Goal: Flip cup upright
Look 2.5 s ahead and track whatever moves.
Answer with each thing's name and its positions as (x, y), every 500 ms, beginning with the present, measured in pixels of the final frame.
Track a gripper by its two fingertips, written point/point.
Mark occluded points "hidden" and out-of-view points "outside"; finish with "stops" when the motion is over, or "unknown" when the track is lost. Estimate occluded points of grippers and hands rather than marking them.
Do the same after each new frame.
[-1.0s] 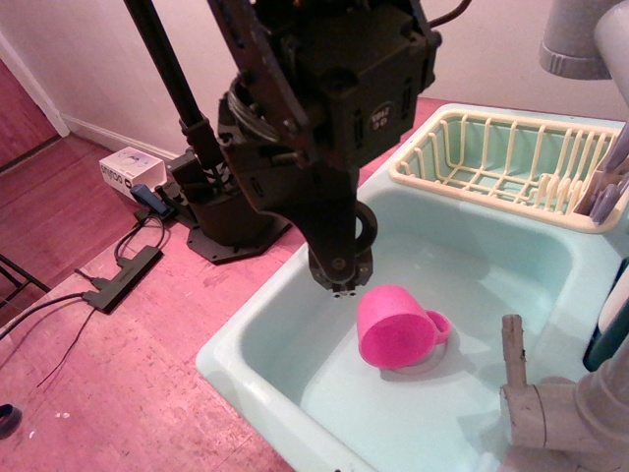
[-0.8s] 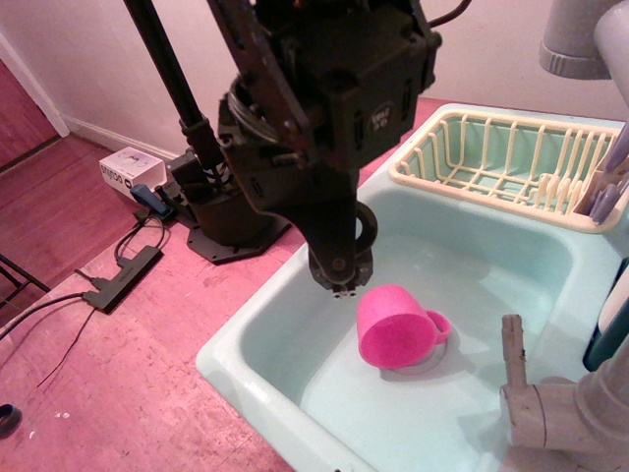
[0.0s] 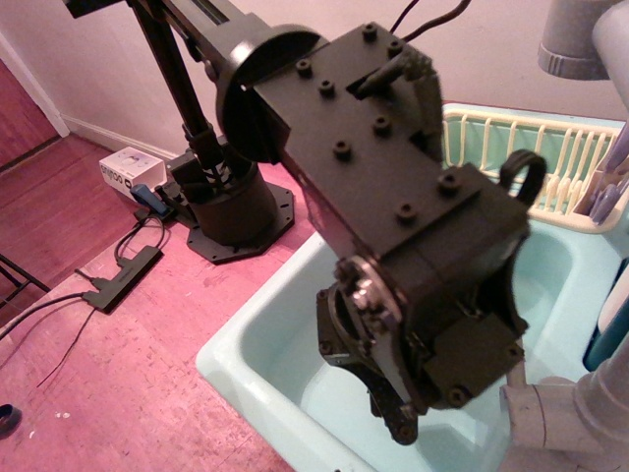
black robot gripper: (401, 431)/(378, 412) (390, 333)/(370, 322) (383, 319)/(367, 311) (401, 273)/(378, 274) (417, 227)/(391, 235) (412, 220)/(387, 229)

